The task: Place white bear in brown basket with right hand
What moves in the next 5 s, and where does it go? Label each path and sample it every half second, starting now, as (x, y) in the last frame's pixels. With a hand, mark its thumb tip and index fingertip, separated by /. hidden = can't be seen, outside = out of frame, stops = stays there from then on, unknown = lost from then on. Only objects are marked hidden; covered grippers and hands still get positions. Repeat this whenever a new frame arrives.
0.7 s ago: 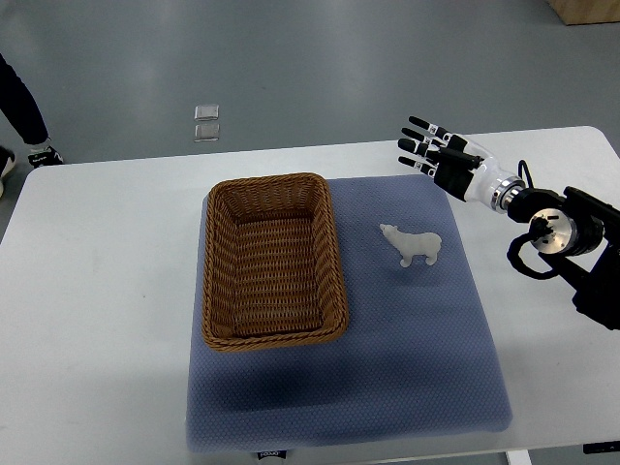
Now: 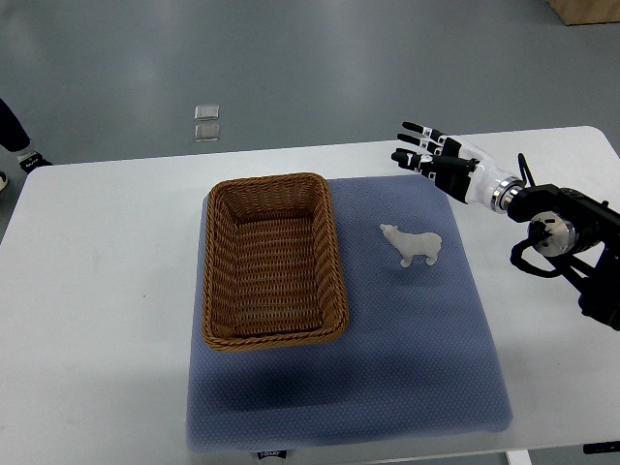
white toy bear: (411, 245) (411, 245) (411, 245) (411, 245) (410, 245) (410, 244) (409, 242) (405, 233) (370, 190) (303, 218) (251, 242)
black and white robot hand: (392, 156)/(403, 124) (397, 186)/(393, 146) (401, 217)/(384, 168) (406, 242)/(377, 188) (409, 247)/(384, 201) (413, 252)/(392, 215) (415, 253)/(398, 224) (414, 240)/(403, 215) (380, 198)/(369, 172) (315, 226)/(296, 201) (268, 251)/(240, 218)

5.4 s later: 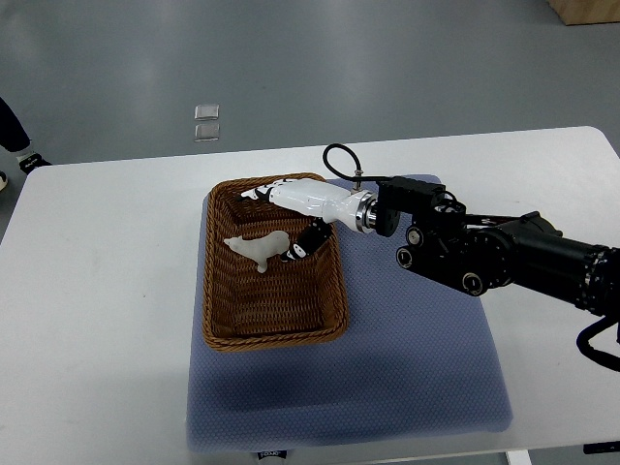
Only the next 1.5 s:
black and white robot hand: (283, 258)/(242, 196) (311, 191)/(296, 121) (357, 190)/(361, 147) (373, 166)/(382, 140)

